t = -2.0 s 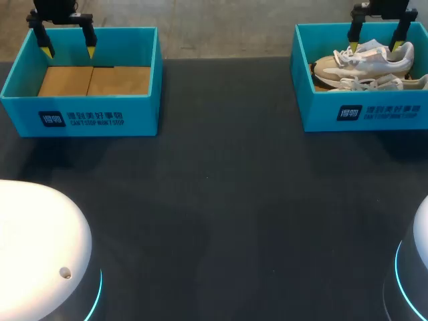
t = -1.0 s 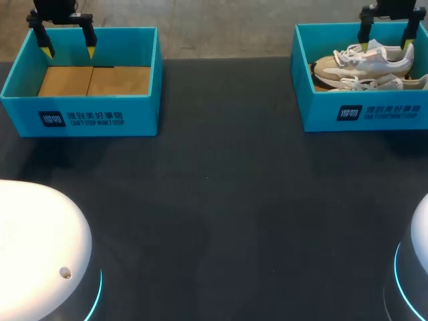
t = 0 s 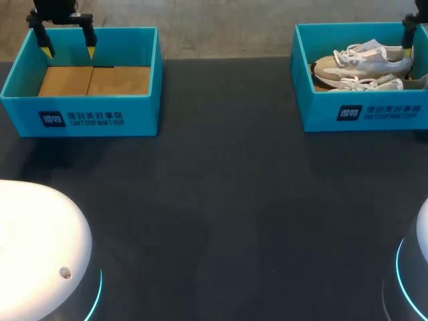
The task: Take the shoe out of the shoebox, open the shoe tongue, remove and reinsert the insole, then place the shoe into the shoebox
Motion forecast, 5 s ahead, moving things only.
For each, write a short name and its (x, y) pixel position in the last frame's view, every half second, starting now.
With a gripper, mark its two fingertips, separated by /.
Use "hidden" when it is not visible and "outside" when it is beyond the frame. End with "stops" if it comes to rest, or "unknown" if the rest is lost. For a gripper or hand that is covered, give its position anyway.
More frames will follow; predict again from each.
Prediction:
white sneaker: (377, 94) (377, 94) (377, 94) (377, 94) (377, 94) (377, 94) (376, 94) (373, 92) (371, 83) (373, 68) (373, 60)
robot's right gripper: (409, 58)/outside (413, 70)/outside (415, 80)/outside (416, 82)/outside (416, 86)/outside (414, 92)/outside (415, 94)/outside (422, 96)/outside (419, 88)/(422, 89) (427, 72)/outside outside

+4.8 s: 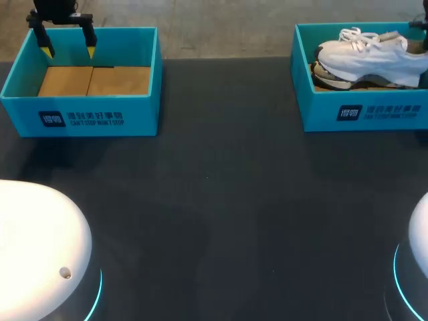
white sneaker: (374, 59) (371, 62) (367, 66) (363, 74) (347, 97) (321, 143) (297, 173) (279, 193) (252, 213) (233, 218) (229, 223)
robot's right gripper: outside outside outside outside (414, 99)/(418, 99) (390, 150)/(395, 151) (359, 187)/(363, 187) (351, 194)/(355, 194) (319, 222)/(324, 223) (300, 217)/(304, 217) (292, 216)/(296, 216)

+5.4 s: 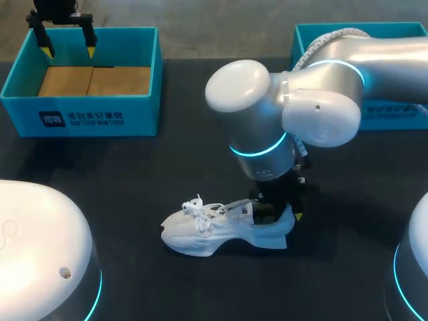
robot's right gripper: (292, 218)/(296, 218) (290, 219)/(298, 218) (275, 219)/(310, 217) (276, 212)/(316, 204) (292, 214)/(324, 196) (301, 218)/(321, 198) (319, 222)/(324, 198) (326, 227)/(330, 201) (359, 230)/(358, 203) (362, 239)/(356, 210) (345, 242)/(342, 210)

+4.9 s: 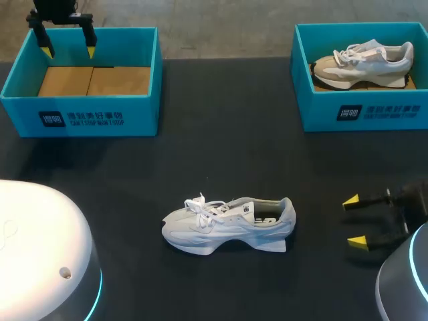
robot's left gripper: (55, 56)/(90, 55) (55, 56)/(90, 55) (55, 56)/(90, 55) (55, 56)/(90, 55) (55, 56)/(90, 55) (55, 56)/(90, 55) (55, 56)/(90, 55) (55, 56)/(90, 55) (56, 55)/(91, 53) (101, 57)/(139, 54) (138, 80)/(177, 75)
robot's right gripper: (349, 241)/(345, 209) (334, 241)/(332, 210) (318, 238)/(315, 208) (301, 242)/(300, 211) (284, 239)/(285, 208) (274, 239)/(275, 209) (262, 241)/(263, 210) (261, 239)/(260, 213) stops

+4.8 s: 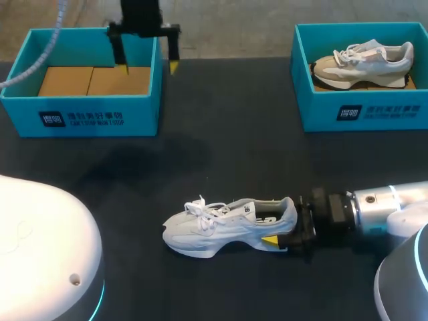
robot's left gripper: (130, 73)/(168, 70) (140, 79)/(178, 75) (166, 107)/(206, 101) (184, 123)/(223, 114) (196, 136)/(237, 130) (216, 166)/(257, 169) (228, 191)/(267, 197) (225, 202)/(262, 209) (222, 209)/(258, 216) (219, 208)/(251, 215) (221, 206)/(243, 210)

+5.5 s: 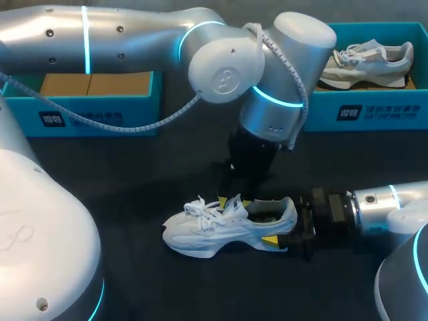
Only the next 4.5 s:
robot's left gripper: (223, 205)/(237, 207) (219, 205)/(220, 205) (196, 212)/(198, 212) (184, 216)/(187, 216) (168, 207)/(197, 207) (174, 170)/(205, 173) (217, 161)/(219, 162) (225, 161)/(225, 161) (241, 180)/(241, 181) (245, 196)/(245, 197)

